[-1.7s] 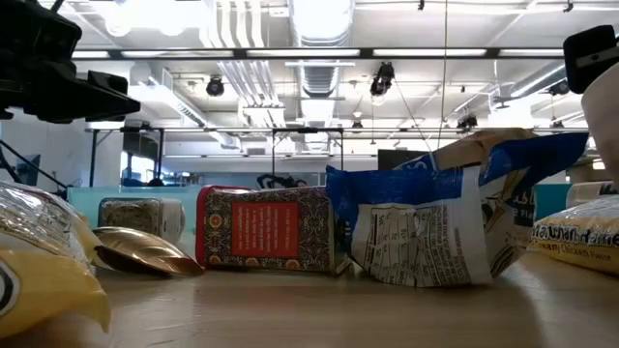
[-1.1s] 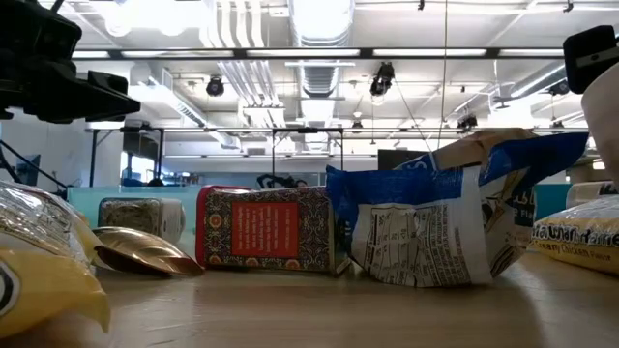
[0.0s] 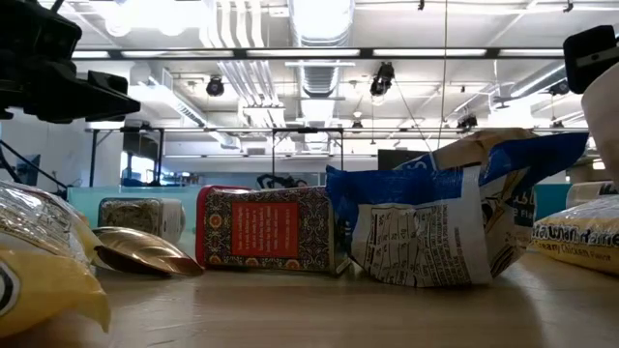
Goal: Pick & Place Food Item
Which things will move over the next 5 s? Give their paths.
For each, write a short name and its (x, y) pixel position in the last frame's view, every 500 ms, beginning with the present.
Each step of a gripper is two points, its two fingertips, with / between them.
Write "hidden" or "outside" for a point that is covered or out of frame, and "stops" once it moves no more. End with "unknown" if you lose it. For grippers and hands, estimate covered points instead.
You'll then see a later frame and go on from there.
robot's left gripper: (138, 108)/(126, 107) (139, 106)/(127, 107) (144, 20)/(134, 7) (158, 14)/(150, 2) (187, 54)/(189, 49) (208, 50)/(210, 45) (234, 83)/(236, 79) (252, 124)/(254, 123) (269, 152)/(271, 151) (268, 183)/(268, 184) (285, 207)/(288, 213)
robot's right gripper: outside outside outside outside outside outside (540, 16)/(524, 35) outside/(492, 12) (492, 66)/(480, 80) (483, 83)/(473, 95) (461, 109)/(455, 117)

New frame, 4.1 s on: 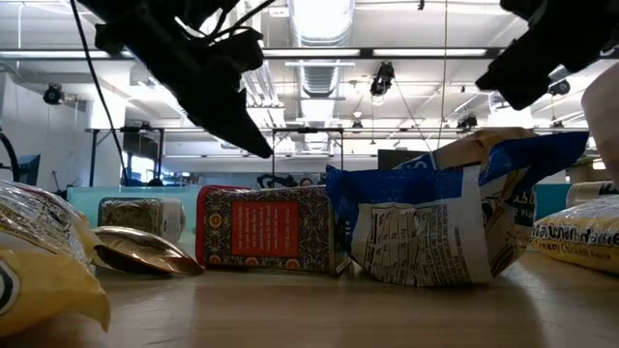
spoon with teal handle: hidden hidden hidden hidden hidden hidden hidden (167, 172) (151, 180) (130, 191) (109, 201)
robot's left gripper: (269, 156)/(270, 156) (270, 193)/(269, 196) (287, 210)/(290, 216) (285, 232)/(287, 239) (286, 239)/(286, 240) (285, 208)/(285, 209) (231, 133)/(232, 134) (181, 172)/(182, 173) (185, 173)/(185, 174) (173, 189)/(173, 190) (161, 203)/(160, 204)
robot's right gripper: (489, 78)/(478, 91) (475, 84)/(467, 95) (460, 117)/(453, 125) (457, 118)/(450, 124) (457, 117)/(450, 124) (457, 118)/(451, 125) (458, 119)/(451, 126) (458, 118)/(451, 125) (458, 118)/(451, 125) (457, 118)/(451, 125) (455, 113)/(448, 120)

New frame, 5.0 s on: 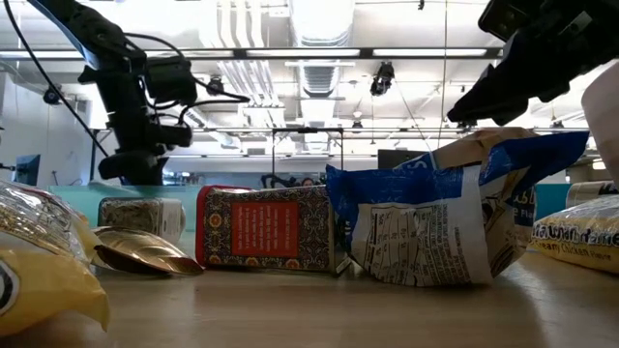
robot's left gripper: (161, 203)/(160, 204) (166, 206)/(164, 206) (163, 216)/(163, 217) (161, 217)/(160, 218) (160, 217)/(160, 218) (165, 215)/(166, 216) (165, 214)/(166, 216) (167, 211)/(168, 215) (178, 195)/(181, 200) (209, 162)/(209, 162) (241, 117)/(241, 117)
robot's right gripper: (455, 113)/(448, 120) (455, 112)/(448, 120) (454, 111)/(448, 119) (452, 108)/(446, 116) (452, 107)/(446, 116) (452, 107)/(446, 115) (452, 107)/(446, 115) (452, 107)/(446, 115) (453, 108)/(446, 116) (438, 108)/(436, 116) (471, 86)/(480, 95)

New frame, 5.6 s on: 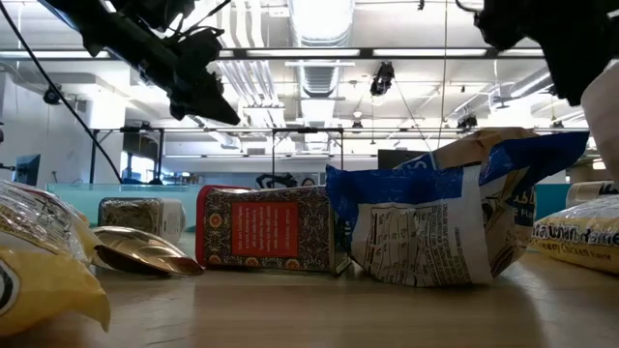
round spice jar with white label: (609, 206) (609, 206) (609, 206) (610, 206) (612, 206) (600, 191) (566, 155) (489, 101) (435, 69) (401, 72) (370, 82)
robot's left gripper: (239, 122)/(239, 122) (236, 127)/(237, 127) (239, 124)/(239, 124) (238, 126)/(238, 126) (240, 123)/(240, 123) (241, 122)/(241, 122) (252, 104)/(252, 104) (262, 77)/(262, 77) (266, 68)/(268, 57) (271, 80)/(280, 37) (295, 93)/(308, 40)
robot's right gripper: (582, 103)/(592, 108) outside outside outside outside outside (573, 188)/(582, 188) (458, 121)/(464, 117) (407, 87)/(413, 82) (370, 80)/(375, 76) (332, 114)/(336, 103)

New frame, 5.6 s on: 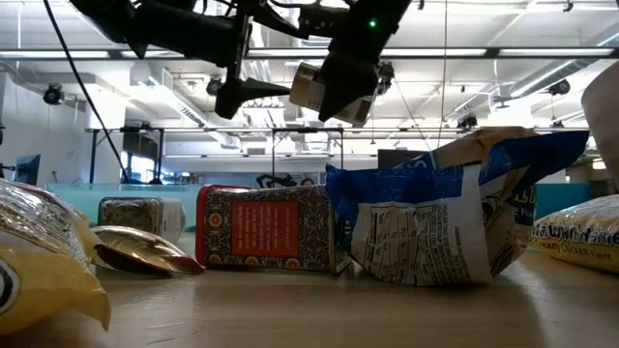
round spice jar with white label: (333, 94) (336, 86) (328, 75) (323, 72) (320, 76) (319, 76) (312, 85) (303, 97) (282, 109) (289, 143) (291, 167)
robot's left gripper: (294, 93)/(309, 41) (294, 91)/(307, 37) (294, 89)/(307, 36) (294, 90)/(308, 38) (293, 91)/(306, 46) (294, 88)/(305, 50) (291, 96)/(303, 59) (288, 98)/(301, 68) (264, 97)/(280, 80) (279, 129)/(294, 117) (287, 150)/(302, 142)
robot's right gripper: (321, 114)/(327, 100) (325, 109)/(331, 96) (318, 95)/(324, 85) (309, 91)/(316, 82) (305, 91)/(313, 83) (304, 91)/(312, 83) (303, 91)/(317, 81) (352, 88)/(367, 83) (392, 87)/(407, 82) (439, 119)/(461, 108) (434, 119)/(459, 120)

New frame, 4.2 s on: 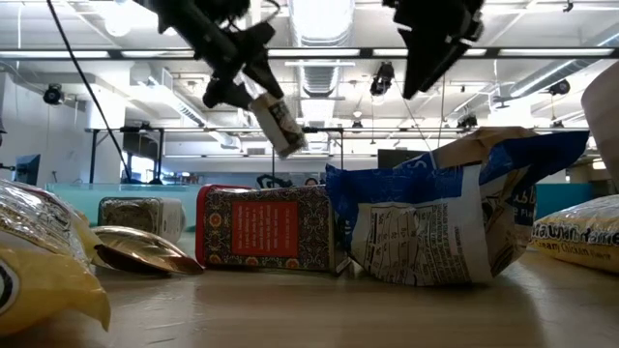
round spice jar with white label: (279, 125) (296, 156) (288, 175) (269, 189) (267, 186) (267, 189) stops
robot's left gripper: (265, 115)/(280, 99) (288, 141)/(303, 131) (280, 161)/(296, 155) (264, 174)/(278, 169) (264, 171)/(276, 166) (262, 179)/(274, 174) (261, 178)/(280, 171) (267, 137)/(283, 127) (257, 100)/(268, 84) (249, 64)/(255, 36) (246, 81)/(250, 56)
robot's right gripper: (410, 101)/(427, 93) (446, 116)/(470, 109) (432, 127)/(457, 130) (431, 135)/(455, 138) (431, 136)/(455, 138) (431, 136)/(455, 139) (431, 137)/(455, 140) (436, 141)/(459, 146) (477, 168)/(492, 164) (515, 201)/(529, 194) (525, 215)/(543, 205)

